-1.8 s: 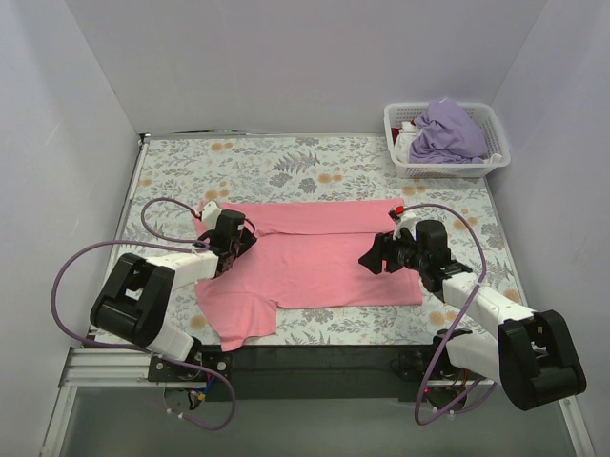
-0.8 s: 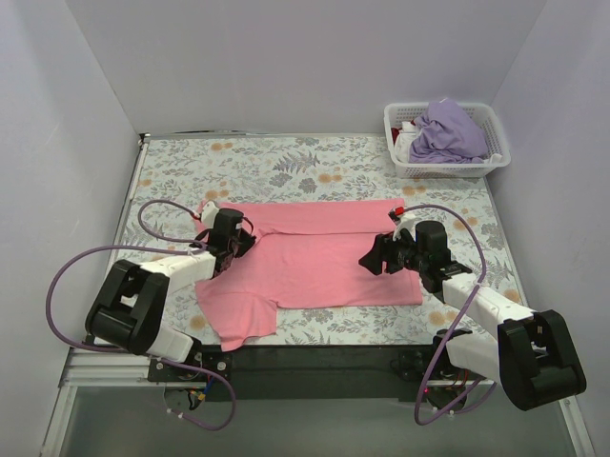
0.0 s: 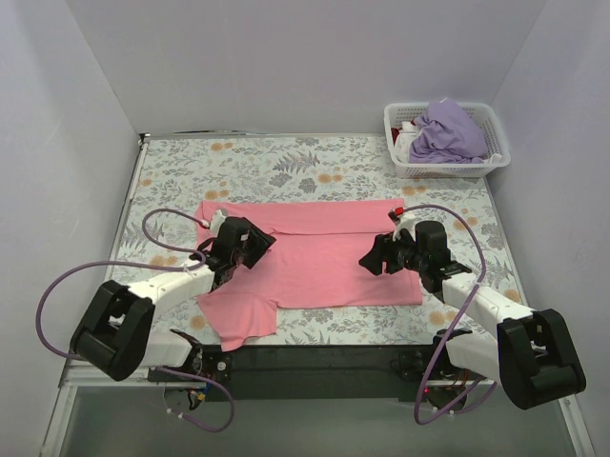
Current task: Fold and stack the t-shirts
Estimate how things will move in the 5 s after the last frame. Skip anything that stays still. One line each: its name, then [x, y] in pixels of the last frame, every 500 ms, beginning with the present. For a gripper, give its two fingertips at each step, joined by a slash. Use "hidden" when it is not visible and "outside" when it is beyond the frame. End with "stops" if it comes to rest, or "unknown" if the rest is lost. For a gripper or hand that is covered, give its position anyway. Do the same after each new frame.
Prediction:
robot's left gripper: [268, 247]/[268, 232] [220, 243]/[220, 231] [221, 258]/[223, 246] [222, 262]/[224, 251] [223, 264]/[225, 253] [224, 262]/[224, 261] stops
robot's right gripper: [360, 260]/[375, 254] [323, 253]/[335, 248] [281, 240]/[291, 239] [265, 242]/[274, 243] [266, 243]/[269, 243] [269, 245]/[269, 245] [267, 245]/[271, 245] [264, 247]/[269, 247] [266, 247]/[266, 247] [271, 247]/[271, 247] [273, 247]/[276, 247]

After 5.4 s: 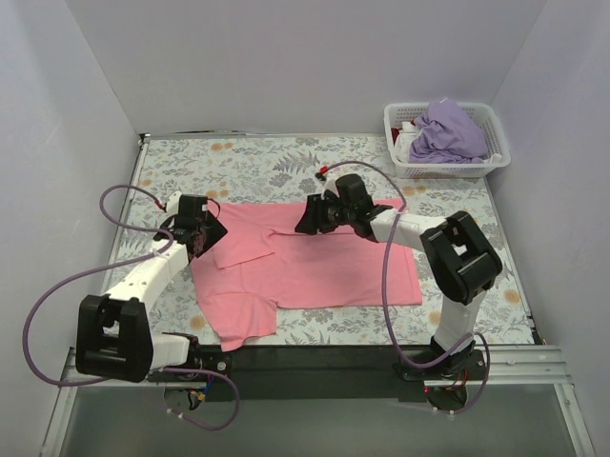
pink t-shirt: [301, 262] [299, 249] [296, 236] [295, 228] stops
robot's left gripper: [214, 242]/[218, 227] [222, 230]/[227, 216] [224, 208]/[228, 194] [219, 200]/[224, 181] [199, 250]/[204, 228] [199, 263]/[202, 250] [200, 265]/[203, 255] [199, 260]/[202, 248] [200, 264]/[203, 254] [202, 260]/[204, 256] [204, 258]/[204, 258]
robot's right gripper: [296, 228]/[307, 225] [369, 216]/[386, 215] [364, 191]/[380, 189] [360, 179]/[378, 176] [355, 230]/[373, 224] [358, 265]/[375, 258] [361, 267]/[379, 260] [364, 262]/[383, 255] [367, 264]/[387, 258] [376, 265]/[397, 259] [398, 260]/[422, 260]

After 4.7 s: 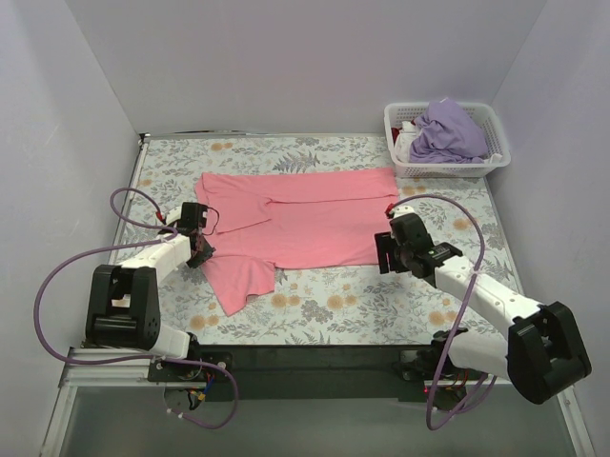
robot's left gripper: [204, 258]/[204, 257] [204, 257]/[204, 257] [204, 256]/[204, 256] [203, 256]/[203, 256] [202, 259]/[202, 259] [200, 246]/[200, 246] [201, 227]/[201, 227] [202, 229]/[202, 229] [202, 230]/[203, 226] [194, 238]/[200, 217] [222, 271]/[230, 254]
robot's right gripper: [383, 262]/[407, 258] [401, 263]/[421, 264] [404, 256]/[418, 258] [408, 253]/[416, 255] [415, 262]/[415, 262] [416, 244]/[416, 244] [416, 229]/[416, 229] [414, 223]/[414, 223] [410, 222]/[411, 222] [402, 215]/[425, 219] [389, 247]/[412, 248]

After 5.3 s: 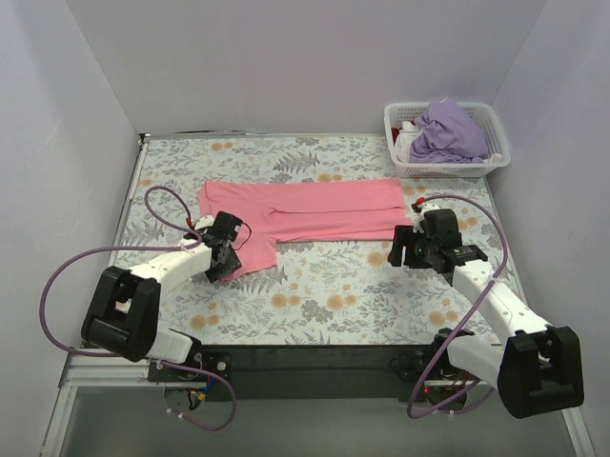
pink t-shirt: [296, 217] [300, 214] [302, 212] [302, 211] [302, 211] [302, 211] [302, 211] [306, 216] [309, 230] [311, 244] [312, 246]
robot's left gripper: [225, 275]/[230, 265] [231, 243]/[231, 243] [240, 187]/[240, 187] [235, 182]/[235, 182] [230, 187]/[232, 184] [213, 200]/[219, 178] [196, 247]/[201, 225] [200, 240]/[200, 240] [199, 282]/[201, 262] [217, 238]/[218, 225] [219, 242]/[221, 232]
robot's right gripper: [389, 257]/[412, 258] [389, 258]/[412, 258] [387, 258]/[410, 257] [384, 258]/[405, 257] [372, 238]/[391, 236] [381, 229]/[399, 229] [383, 230]/[398, 231] [397, 236]/[406, 239] [408, 262]/[425, 267] [333, 237]/[346, 229] [273, 241]/[280, 226]

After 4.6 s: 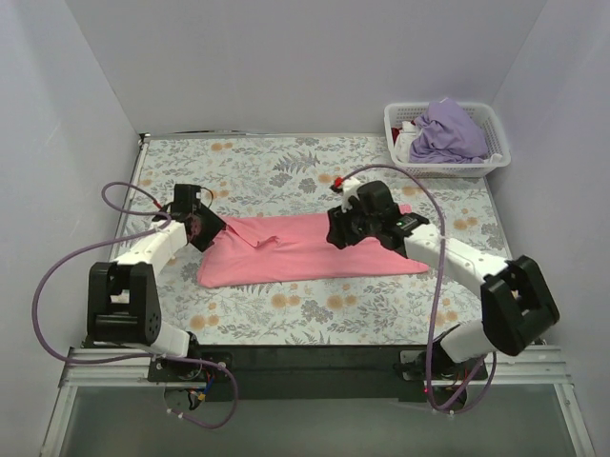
robot's left gripper: [218, 238]/[219, 224] [219, 244]/[221, 234] [223, 259]/[226, 250] [223, 260]/[225, 251] [222, 263]/[225, 253] [220, 254]/[224, 241] [227, 214]/[232, 201] [237, 210]/[240, 205] [239, 204]/[239, 204] [235, 199]/[235, 199] [234, 205]/[234, 205]
robot's right gripper: [328, 237]/[341, 229] [270, 241]/[277, 226] [255, 245]/[260, 231] [258, 236]/[258, 236] [274, 214]/[274, 214] [279, 216]/[279, 216] [276, 218]/[276, 218] [276, 221]/[276, 221] [276, 221]/[276, 221] [277, 220]/[277, 220] [273, 217]/[273, 217]

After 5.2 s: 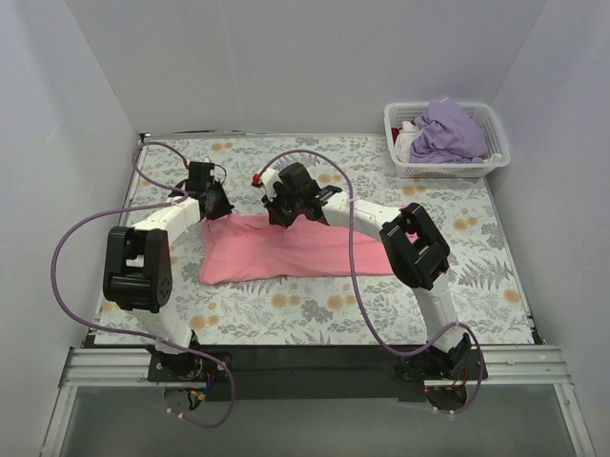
pink t-shirt: [311, 246] [311, 246] [311, 246] [311, 246] [312, 245] [313, 245] [311, 240] [305, 244] [295, 255] [299, 264] [300, 268]
robot's left gripper: [234, 209]/[234, 209] [231, 220]/[231, 220] [227, 227]/[232, 216] [229, 239]/[236, 220] [234, 252]/[238, 237] [221, 263]/[224, 249] [216, 250]/[220, 232] [213, 250]/[218, 233] [216, 208]/[223, 191] [224, 198]/[234, 180] [246, 216]/[254, 200]
robot's right gripper: [270, 219]/[270, 219] [274, 235]/[274, 235] [273, 251]/[276, 246] [275, 261]/[278, 255] [290, 257]/[294, 252] [371, 256]/[379, 255] [384, 254]/[397, 254] [368, 258]/[381, 256] [327, 326]/[336, 318] [323, 302]/[332, 294] [326, 300]/[335, 293]

